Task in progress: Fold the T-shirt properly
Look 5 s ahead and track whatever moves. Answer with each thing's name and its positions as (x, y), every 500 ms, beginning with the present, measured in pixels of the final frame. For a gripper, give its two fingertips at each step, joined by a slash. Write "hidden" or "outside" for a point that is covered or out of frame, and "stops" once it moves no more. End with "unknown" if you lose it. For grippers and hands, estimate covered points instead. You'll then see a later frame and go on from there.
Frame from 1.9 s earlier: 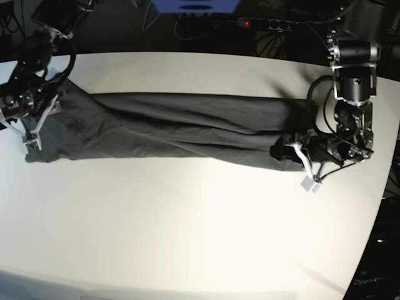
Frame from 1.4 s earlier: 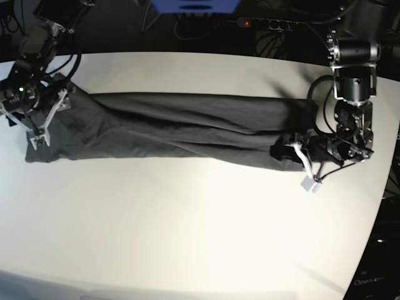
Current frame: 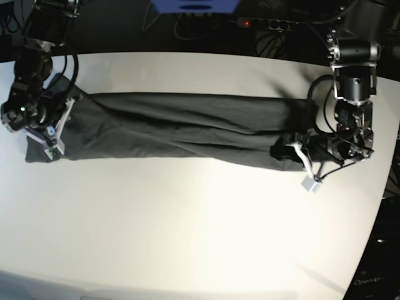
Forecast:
robot's right gripper: (69, 114)/(59, 118) (68, 125)/(66, 127) (69, 146)/(67, 148) (70, 127)/(53, 135) (70, 126)/(59, 132) (71, 127)/(65, 129) (68, 134)/(65, 136) (72, 135)/(61, 141) (78, 137)/(64, 144) (85, 128)/(71, 135) (85, 128)/(74, 133)

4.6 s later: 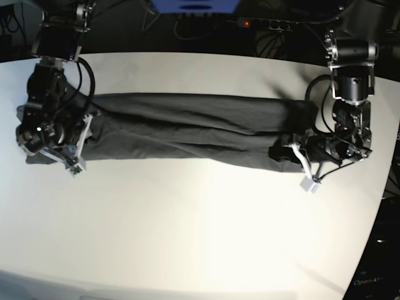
robot's right gripper: (89, 129)/(75, 135) (82, 127)/(78, 129) (81, 129)/(77, 130) (87, 144)/(84, 146) (78, 136)/(75, 139) (71, 135)/(70, 135) (44, 163)/(43, 163) (53, 126)/(52, 126) (75, 127)/(74, 127) (67, 143)/(66, 143) (60, 144)/(59, 145)

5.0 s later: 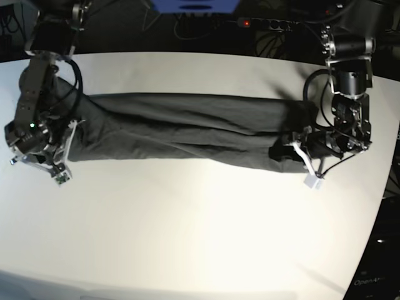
robot's right gripper: (60, 144)/(59, 145) (82, 131)/(81, 132) (88, 122)/(77, 128) (90, 124)/(75, 132) (83, 127)/(82, 127) (91, 141)/(90, 141) (85, 160)/(84, 161) (98, 130)/(80, 144) (76, 148)/(57, 161) (58, 144)/(50, 148) (62, 138)/(62, 139)

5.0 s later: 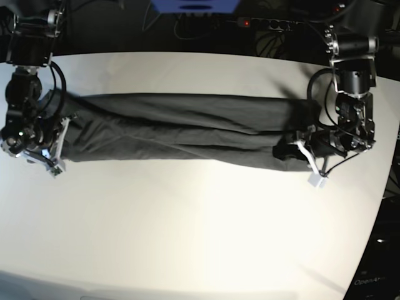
robot's left gripper: (278, 143)/(277, 143) (282, 143)/(281, 143) (282, 149)/(281, 149) (284, 164)/(283, 163) (342, 125)/(330, 122) (340, 123)/(327, 121) (326, 124)/(313, 121) (319, 128)/(308, 127) (313, 136)/(301, 134) (297, 144)/(287, 143) (294, 135)/(292, 135)

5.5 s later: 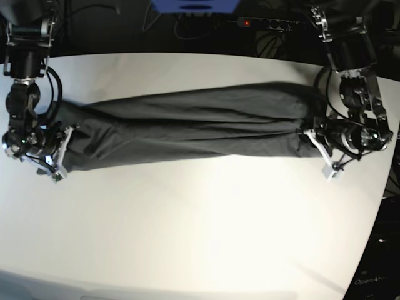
dark grey T-shirt: (177, 127) (161, 129) (145, 131) (142, 130) (140, 130) (141, 129) (141, 129) (140, 129) (139, 129) (141, 129) (143, 129)
robot's left gripper: (303, 136)/(301, 135) (257, 148)/(255, 148) (211, 147)/(208, 147) (180, 142)/(177, 142) (183, 133)/(180, 134) (176, 146)/(174, 147) (176, 159)/(174, 161) (167, 148)/(164, 149) (170, 150)/(168, 152) (171, 152)/(152, 168) (188, 149)/(186, 150)
robot's right gripper: (72, 140)/(71, 140) (74, 141)/(73, 141) (76, 141)/(75, 142) (77, 142)/(76, 142) (79, 141)/(78, 141) (81, 140)/(80, 141) stops

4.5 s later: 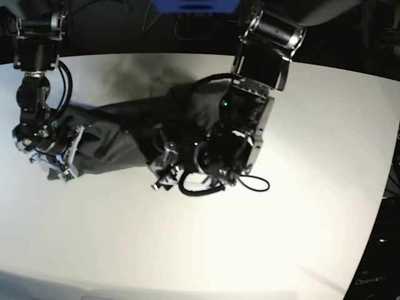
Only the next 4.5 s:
dark grey T-shirt: (141, 129) (143, 129) (142, 129) (141, 130) (140, 131) (139, 132) (138, 133) (141, 136) stops
robot's left gripper: (171, 152)/(152, 168) (188, 149)/(186, 150) (192, 126)/(190, 127) (212, 125)/(210, 126) (208, 118)/(206, 119) (209, 124)/(207, 125) (217, 137)/(215, 137) (220, 146)/(218, 146) (224, 142)/(222, 143) (225, 142)/(224, 142)
robot's right gripper: (83, 141)/(83, 141) (84, 141)/(83, 141) (84, 141)/(83, 142) (84, 141)/(83, 142) (84, 142)/(83, 142) (71, 141)/(70, 141) (26, 157)/(26, 157) (5, 154)/(4, 154) (34, 151)/(33, 151) (39, 146)/(26, 141)

